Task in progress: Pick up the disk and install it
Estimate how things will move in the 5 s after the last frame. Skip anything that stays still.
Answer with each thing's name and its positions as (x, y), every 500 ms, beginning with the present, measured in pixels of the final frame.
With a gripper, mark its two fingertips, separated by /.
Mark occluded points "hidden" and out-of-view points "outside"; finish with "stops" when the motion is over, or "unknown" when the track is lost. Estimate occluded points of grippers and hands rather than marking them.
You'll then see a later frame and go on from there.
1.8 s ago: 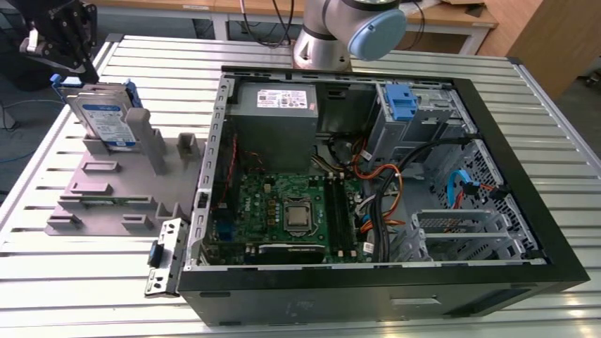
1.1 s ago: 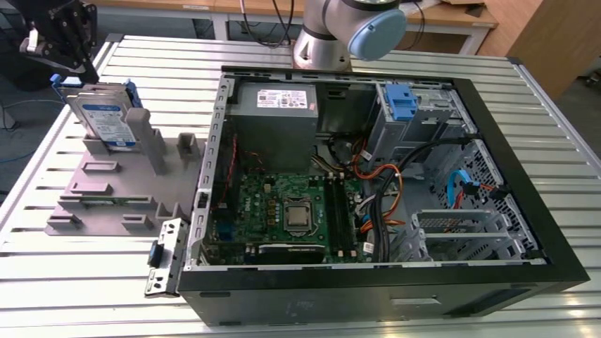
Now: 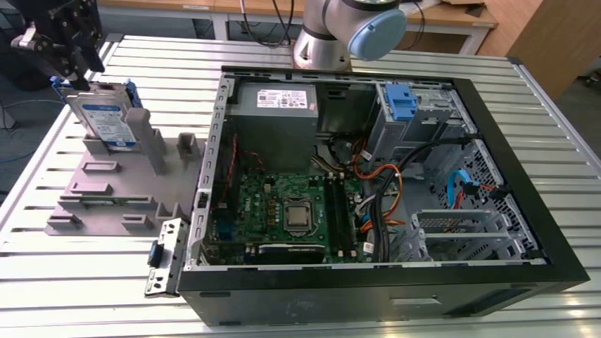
gripper: (92, 75)/(80, 90) (93, 71)/(77, 92) (94, 72)/(77, 92) (94, 72)/(77, 93) (94, 73)/(78, 93) (94, 73)/(78, 93) (95, 75)/(79, 95) (97, 78)/(81, 98) (98, 81)/(83, 101) stops

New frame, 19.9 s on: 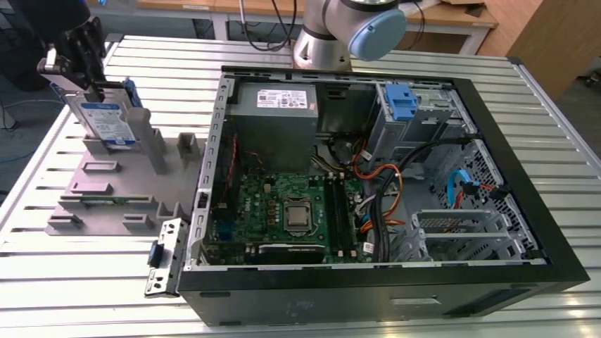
hard disk in blue caddy: (107, 114) (105, 110) (104, 107) (102, 104) (101, 102) (100, 100) (98, 97) (97, 94) stops
gripper: (98, 91)/(92, 102) (95, 87)/(90, 98) (93, 82)/(87, 93) (92, 80)/(86, 91) (91, 79)/(85, 90) (89, 76)/(83, 86) (87, 71)/(81, 82) (85, 67)/(78, 78) stops

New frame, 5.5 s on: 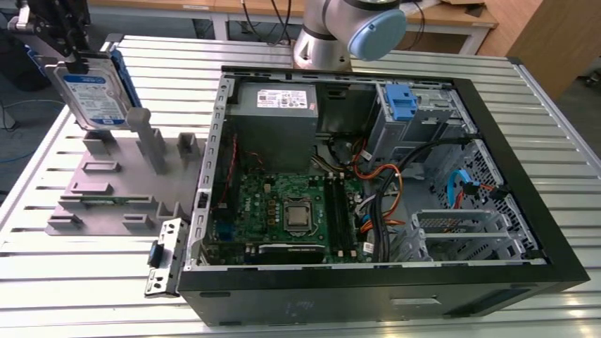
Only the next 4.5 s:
hard disk in blue caddy: (94, 90) (93, 89) (91, 86) (89, 84) (89, 84) (89, 83) (88, 81) (85, 75) (81, 69) (78, 62)
gripper: (82, 63)/(76, 74) (81, 63)/(74, 74) (79, 60)/(72, 70) (77, 56)/(70, 67) (77, 56)/(70, 66) (76, 56)/(70, 66) (75, 53)/(68, 64) (72, 48)/(65, 59) (69, 42)/(61, 52) (62, 30)/(55, 41)

